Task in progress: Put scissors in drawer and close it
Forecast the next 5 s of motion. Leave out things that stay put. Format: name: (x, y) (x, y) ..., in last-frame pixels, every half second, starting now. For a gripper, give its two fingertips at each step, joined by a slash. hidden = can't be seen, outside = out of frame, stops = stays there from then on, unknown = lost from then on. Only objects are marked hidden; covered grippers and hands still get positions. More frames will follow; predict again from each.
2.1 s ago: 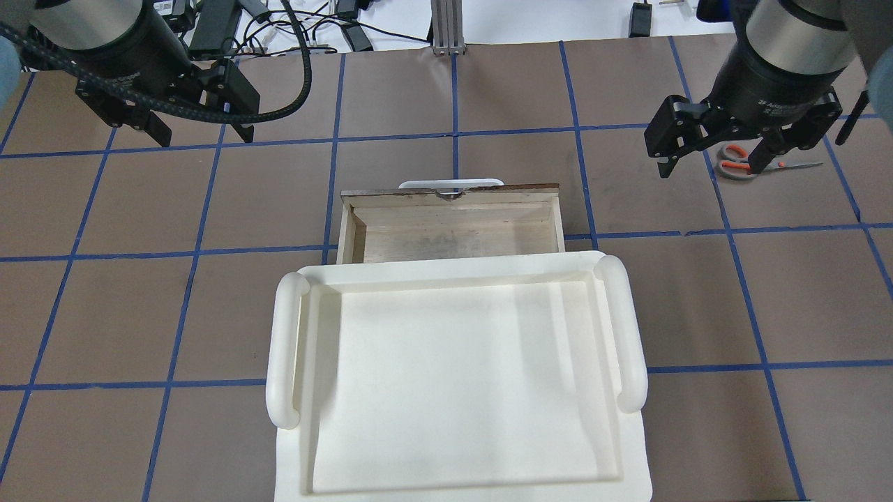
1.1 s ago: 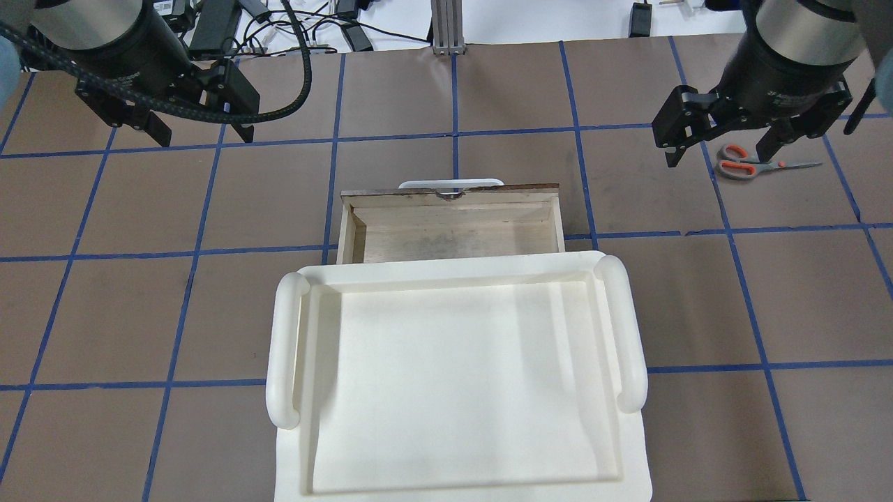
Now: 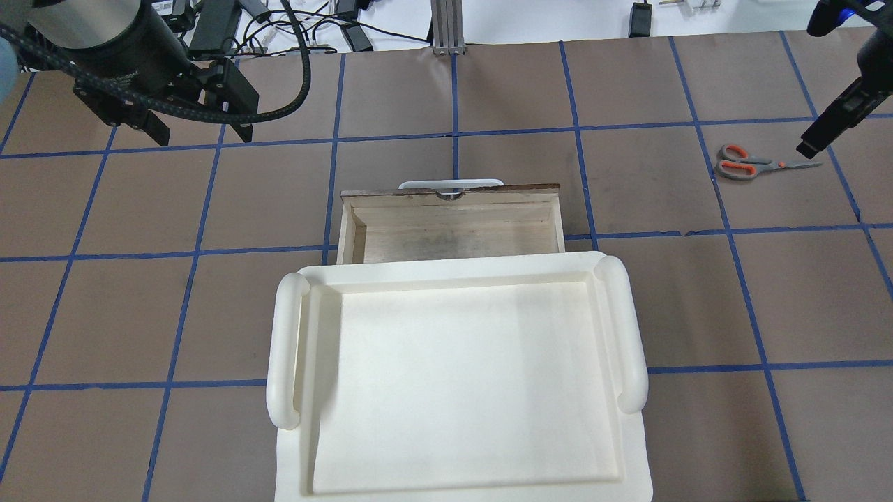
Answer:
robot's right gripper: (805, 150)/(852, 112) (813, 141)/(845, 98) (818, 154)/(831, 108) (817, 170)/(817, 124) (803, 179)/(799, 135) (796, 177)/(789, 135) (787, 181)/(780, 142) (785, 183)/(778, 146) (781, 185)/(773, 150) (778, 186)/(771, 153) (777, 183)/(773, 168)

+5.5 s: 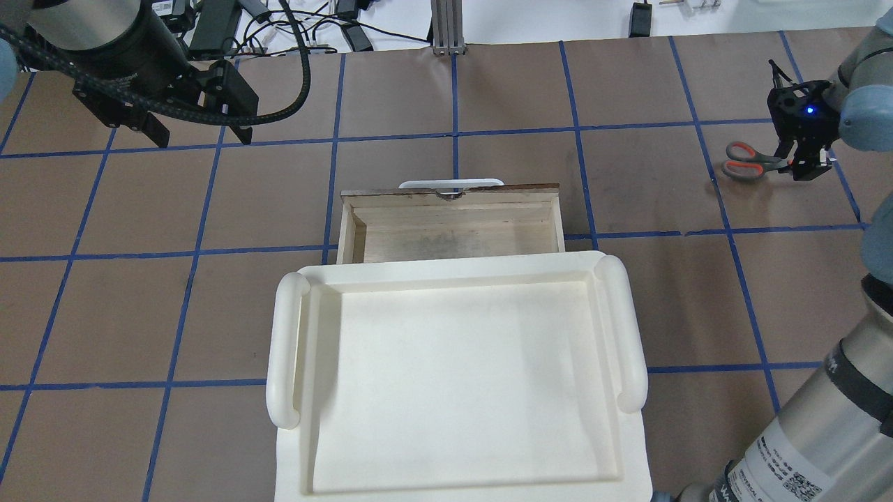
orange and grey scissors: (772, 162) (779, 140) (724, 134) (661, 130) (588, 142) (524, 178) (482, 217) (465, 236) (457, 245) (456, 250) (456, 252)
robot's left gripper: (169, 141)/(245, 137) (169, 142)/(245, 138) (169, 142)/(245, 138) (168, 142)/(244, 138) (168, 142)/(244, 139) (168, 143)/(244, 139) (168, 143)/(244, 139) (168, 142)/(244, 139) (168, 143)/(245, 139) (171, 142)/(247, 139) (207, 135)/(277, 125)
robot's right gripper: (784, 172)/(779, 158) (792, 154)/(788, 139) (759, 131)/(755, 114) (685, 133)/(680, 115) (600, 157)/(595, 139) (533, 194)/(529, 176) (496, 232)/(494, 214) (477, 254)/(475, 236) (468, 257)/(468, 232) (472, 248)/(479, 197) (539, 186)/(574, 145)

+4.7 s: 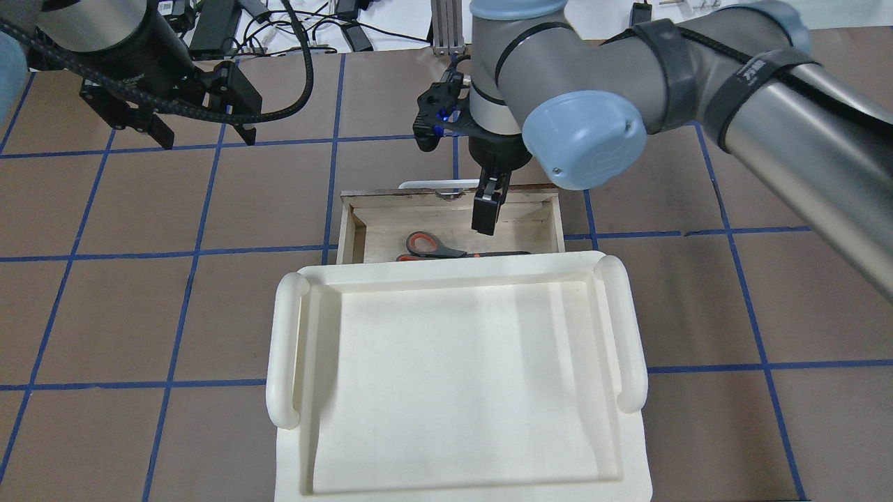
wooden drawer with white handle: (451, 231) (451, 231) (451, 231) (451, 231) (451, 231) (451, 231) (451, 231) (451, 231) (451, 231) (450, 235) (448, 252)
robot's left gripper: (175, 143)/(250, 138) (243, 129)/(310, 117) (336, 138)/(397, 124) (374, 130)/(432, 116) (390, 139)/(443, 127) (407, 155)/(458, 147) (412, 158)/(463, 152) (414, 170)/(464, 166) (418, 183)/(468, 179) (418, 192)/(469, 188) (424, 199)/(478, 192)
robot's right gripper: (487, 230)/(503, 181) (562, 166)/(608, 133) (630, 126)/(697, 117) (680, 119)/(755, 117) (660, 122)/(738, 120) (652, 129)/(730, 126) (643, 136)/(719, 132) stops

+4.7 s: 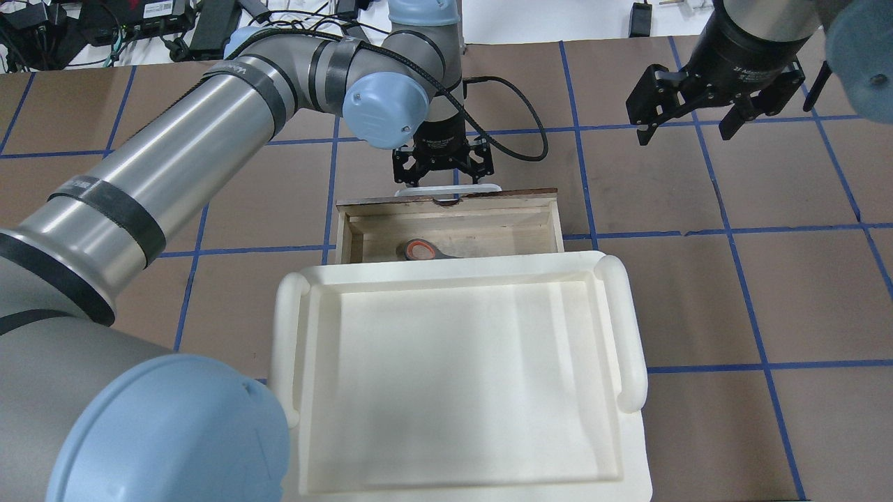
wooden drawer with white handle: (449, 238) (448, 260) (448, 265) (448, 265) (450, 292) hidden hidden hidden hidden hidden hidden
robot's left gripper: (420, 194)/(472, 188) (425, 205)/(480, 197) (422, 204)/(477, 195) (411, 194)/(466, 189) (410, 232)/(467, 227) (400, 271)/(461, 268) (394, 249)/(457, 242) (327, 206)/(400, 198) (266, 188)/(340, 182) (227, 136)/(300, 130) (227, 141)/(301, 135)

